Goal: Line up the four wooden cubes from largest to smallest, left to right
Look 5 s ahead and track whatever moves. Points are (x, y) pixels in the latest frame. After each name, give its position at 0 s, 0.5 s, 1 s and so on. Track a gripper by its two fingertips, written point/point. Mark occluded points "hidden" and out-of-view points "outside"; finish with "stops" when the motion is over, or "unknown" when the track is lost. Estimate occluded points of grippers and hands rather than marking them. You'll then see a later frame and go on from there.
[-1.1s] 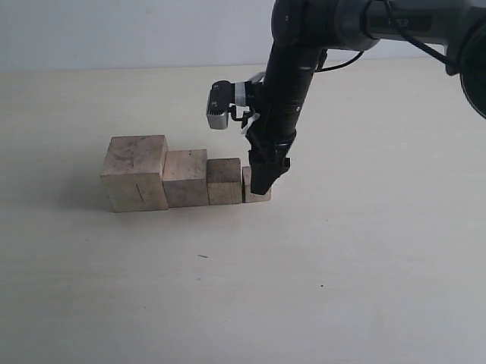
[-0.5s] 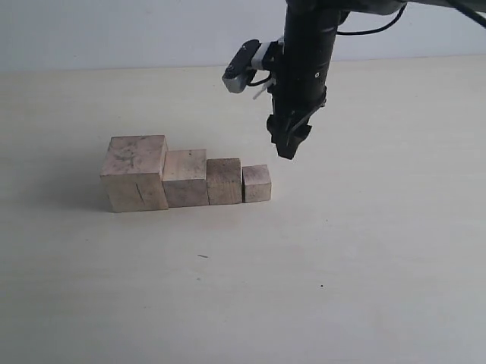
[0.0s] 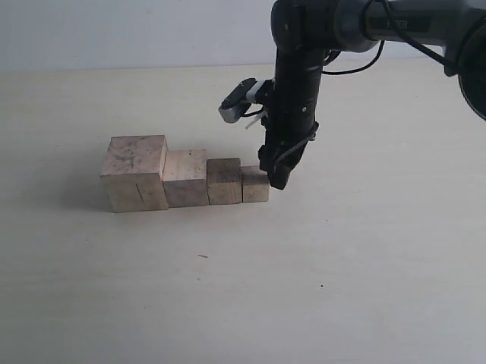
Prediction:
robot's right gripper: (277, 187)/(293, 162) (279, 188)/(294, 163) (296, 87)/(308, 73) (293, 6)/(293, 6) (356, 7)/(357, 7) outside outside outside outside outside outside

